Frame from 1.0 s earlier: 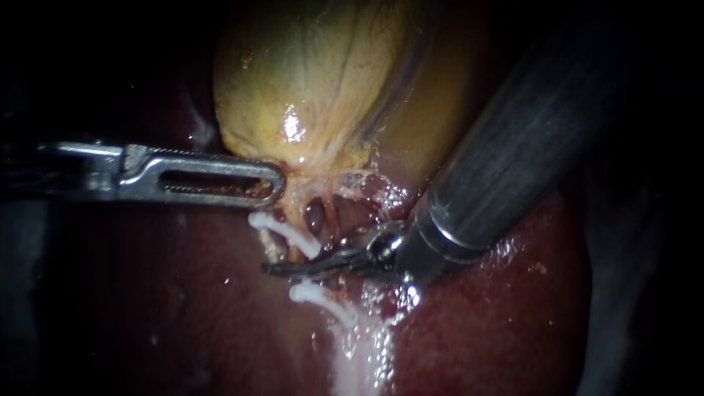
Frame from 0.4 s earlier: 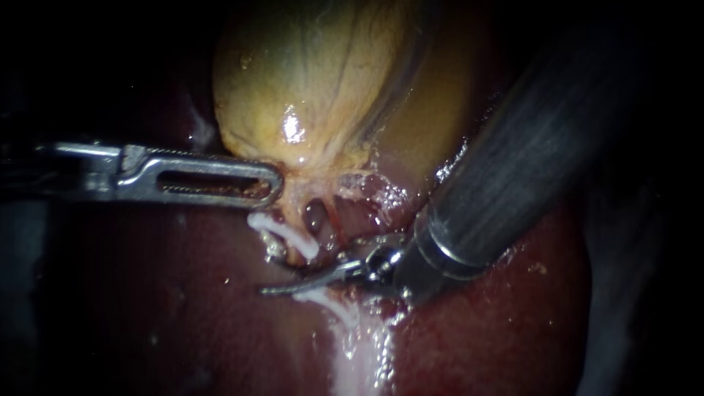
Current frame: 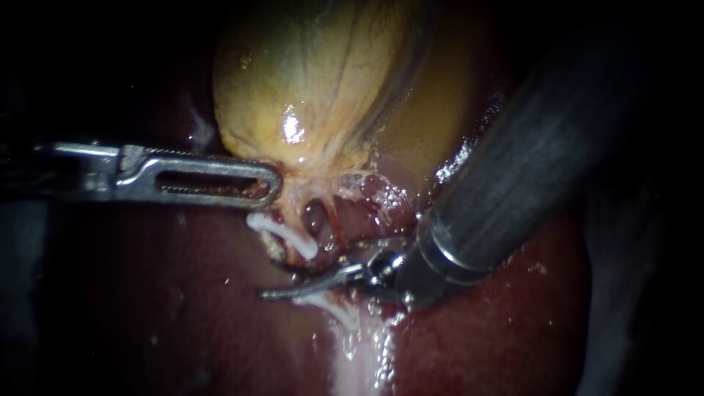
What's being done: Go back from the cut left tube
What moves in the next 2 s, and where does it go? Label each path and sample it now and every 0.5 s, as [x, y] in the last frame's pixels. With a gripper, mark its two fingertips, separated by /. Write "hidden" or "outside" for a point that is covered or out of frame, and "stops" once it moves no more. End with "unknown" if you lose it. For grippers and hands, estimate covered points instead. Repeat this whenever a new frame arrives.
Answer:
white surgical clip: [283, 233] [281, 231] [280, 231] [296, 238] [314, 246]
left gripper: [280, 185]/[278, 192] [277, 183]/[275, 191] [277, 183]/[275, 190] [295, 188]/[293, 196] [319, 196]/[317, 205]
right gripper: [260, 295]/[273, 265] [340, 305]/[335, 256] [413, 275]/[401, 215] [444, 260]/[431, 195] [445, 261]/[432, 195]

